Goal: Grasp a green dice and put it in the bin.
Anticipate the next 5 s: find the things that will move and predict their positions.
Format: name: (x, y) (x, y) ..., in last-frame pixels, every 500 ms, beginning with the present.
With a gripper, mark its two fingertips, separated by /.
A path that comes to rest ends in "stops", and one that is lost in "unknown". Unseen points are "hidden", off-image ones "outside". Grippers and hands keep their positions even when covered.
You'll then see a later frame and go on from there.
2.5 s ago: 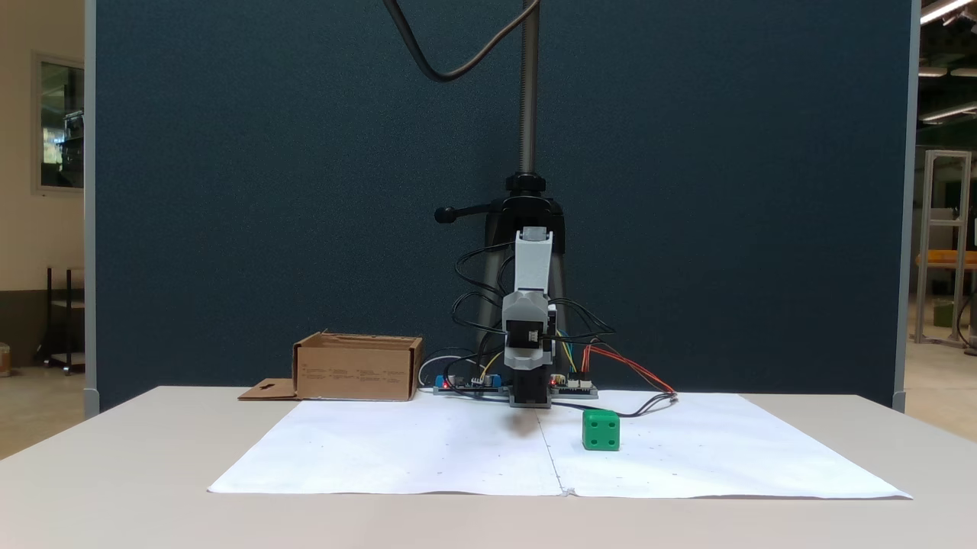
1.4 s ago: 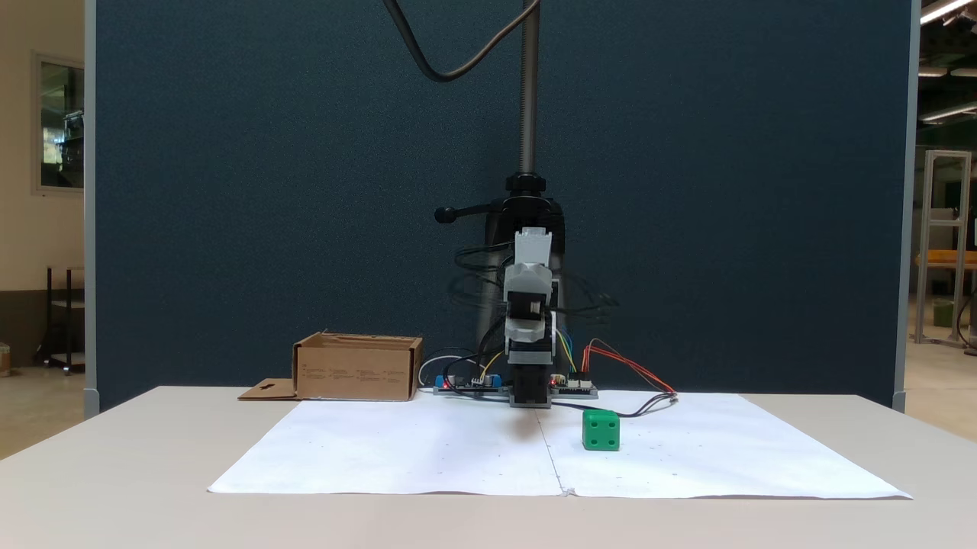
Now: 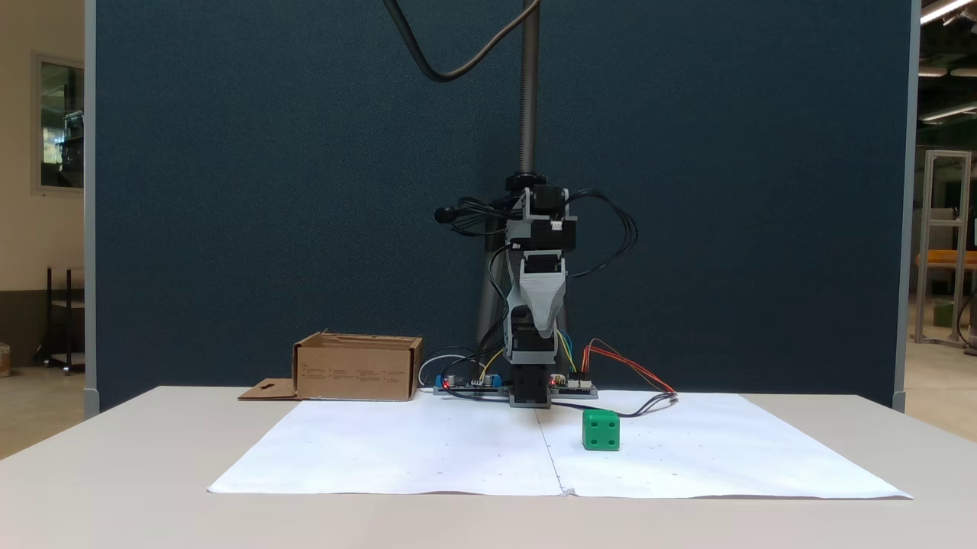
green dice: (601, 430) (601, 430) (601, 430) (601, 430) (601, 430) (601, 430) (601, 430) (601, 430) (601, 430) (597, 429) (578, 400)
robot gripper: (545, 334)/(544, 335) (597, 348)/(588, 354) (616, 361)/(606, 365) (612, 374)/(606, 372) (608, 380)/(601, 378) (608, 401)/(598, 395) (605, 419)/(595, 413) (598, 432)/(591, 425) (597, 448)/(589, 436) (594, 449)/(587, 437) (575, 419)/(572, 411)

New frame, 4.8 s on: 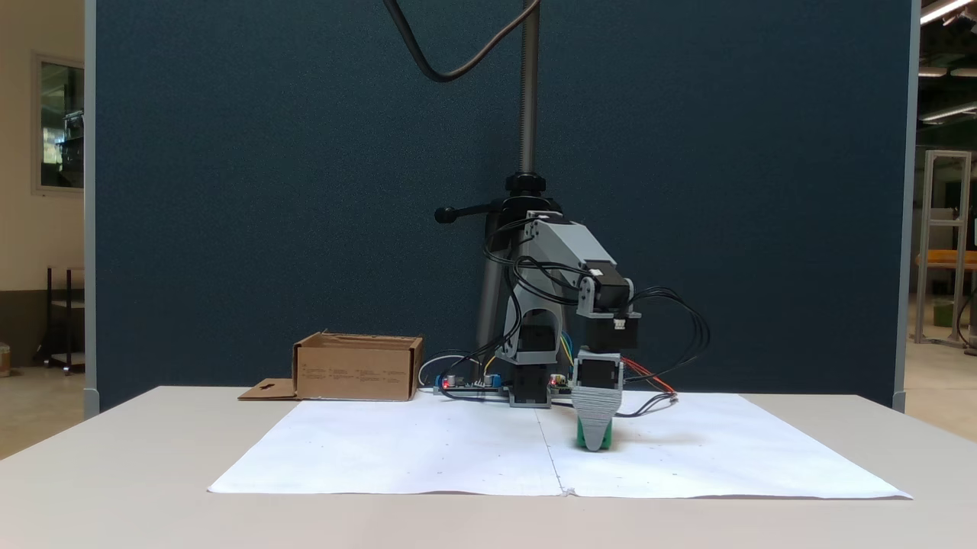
green dice: (594, 429) (555, 357) (498, 298) (388, 286) (357, 282) hidden hidden hidden hidden hidden hidden
robot gripper: (592, 450)/(586, 438) (549, 374)/(551, 371) (485, 309)/(499, 315) (361, 294)/(399, 304) (331, 289)/(369, 300) (327, 295)/(369, 308) (323, 301)/(368, 316) (316, 288)/(365, 310) (366, 256)/(406, 291) (509, 262)/(518, 299) (553, 335)/(549, 352)

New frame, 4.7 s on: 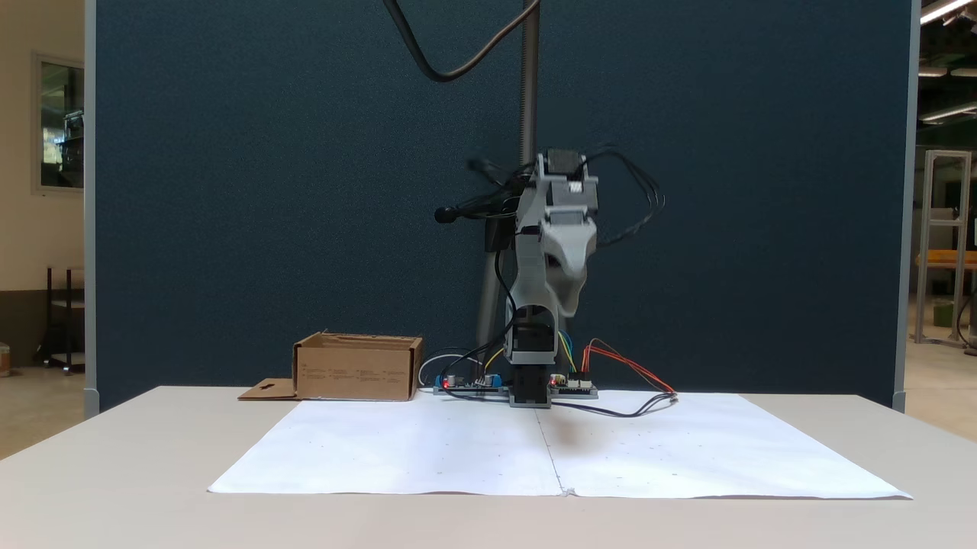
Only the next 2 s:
robot gripper: (577, 281)/(568, 314) (533, 383)/(532, 386) (527, 426)/(527, 425) (528, 412)/(528, 413) (534, 306)/(534, 314)

